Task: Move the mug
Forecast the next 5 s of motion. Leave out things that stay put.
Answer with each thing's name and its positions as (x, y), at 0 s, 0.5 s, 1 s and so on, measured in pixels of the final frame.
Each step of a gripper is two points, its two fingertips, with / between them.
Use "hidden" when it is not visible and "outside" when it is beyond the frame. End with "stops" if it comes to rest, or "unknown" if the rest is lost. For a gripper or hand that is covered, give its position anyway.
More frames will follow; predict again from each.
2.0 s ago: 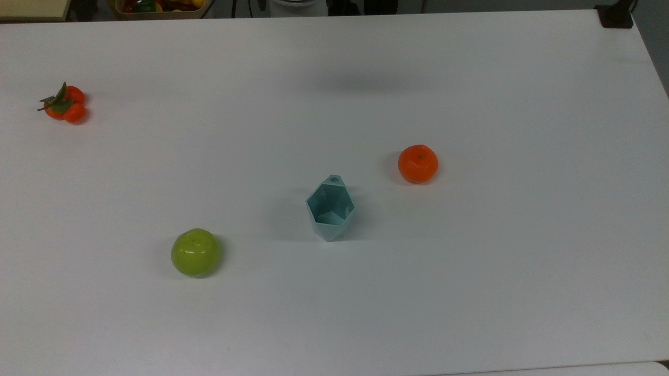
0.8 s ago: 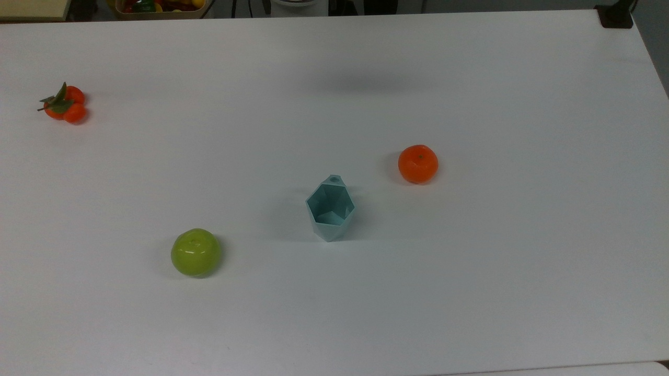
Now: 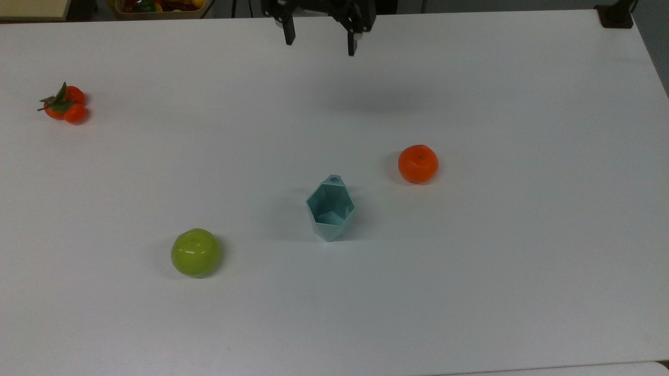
teal hexagonal mug: (330, 209) (330, 209) (330, 209) (330, 209) (330, 209) (330, 209) (330, 210) (328, 214) (328, 213) (325, 203) (316, 173)
black two-finger gripper: (290, 44)/(351, 54) (304, 101)/(361, 115) (309, 137)/(362, 151) (310, 159)/(361, 173) (309, 172)/(359, 185) (312, 183)/(354, 193) (323, 186)/(345, 192) (325, 186)/(343, 190) (325, 183)/(343, 189) (322, 172)/(343, 177) (315, 139)/(337, 145)

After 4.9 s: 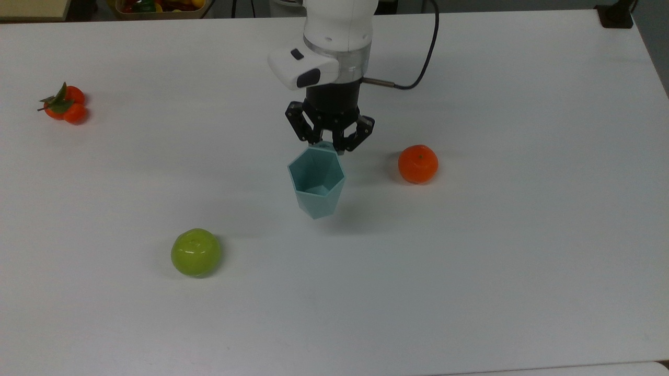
teal hexagonal mug: (317, 180) (305, 123) (288, 87) (270, 85) (263, 91) (262, 97) stops
black two-finger gripper: (317, 145)/(339, 151) (297, 89)/(321, 92) (275, 55)/(299, 55) (258, 58)/(279, 58) (252, 65)/(270, 66) (253, 71)/(270, 72) (252, 74)/(273, 74) (246, 75)/(281, 76) (232, 55)/(283, 56) (225, 20)/(283, 23) outside

